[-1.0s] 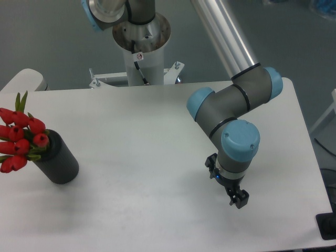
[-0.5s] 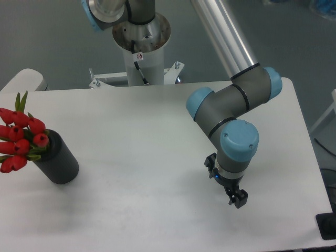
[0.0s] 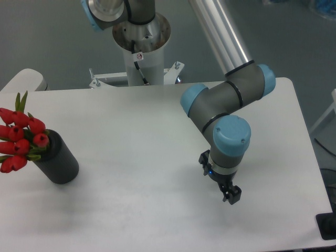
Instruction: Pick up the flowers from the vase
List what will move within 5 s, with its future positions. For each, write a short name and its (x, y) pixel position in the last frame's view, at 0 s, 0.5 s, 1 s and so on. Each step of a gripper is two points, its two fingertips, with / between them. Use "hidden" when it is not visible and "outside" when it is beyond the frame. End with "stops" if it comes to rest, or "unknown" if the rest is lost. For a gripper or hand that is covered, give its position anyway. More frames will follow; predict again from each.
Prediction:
red tulip bouquet: (25, 141) (25, 141) (25, 141) (25, 141) (25, 141) (25, 141) (23, 139) (21, 137) (23, 135) (31, 124) (47, 112)
gripper: (225, 197)/(207, 174) (196, 194)/(179, 170) (162, 183)/(146, 158) (124, 176)/(107, 149) (90, 163)/(73, 135) (47, 152)/(34, 121) (31, 156)/(22, 125) (23, 150)/(20, 139) (22, 144)/(20, 140) (22, 131)/(20, 126) (33, 121)/(31, 116)

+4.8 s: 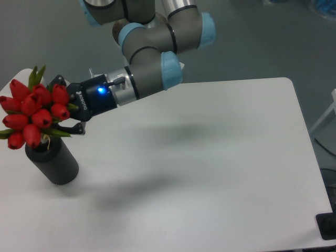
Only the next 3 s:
red tulip bouquet: (38, 115) (65, 105) (108, 122) (145, 146) (153, 174) (171, 186) (195, 191)
gripper: (29, 123)/(27, 118) (51, 117)/(49, 112) (97, 122)/(94, 117) (141, 161)/(137, 157) (154, 174)/(150, 171) (178, 183)/(174, 180) (201, 187)/(198, 184)

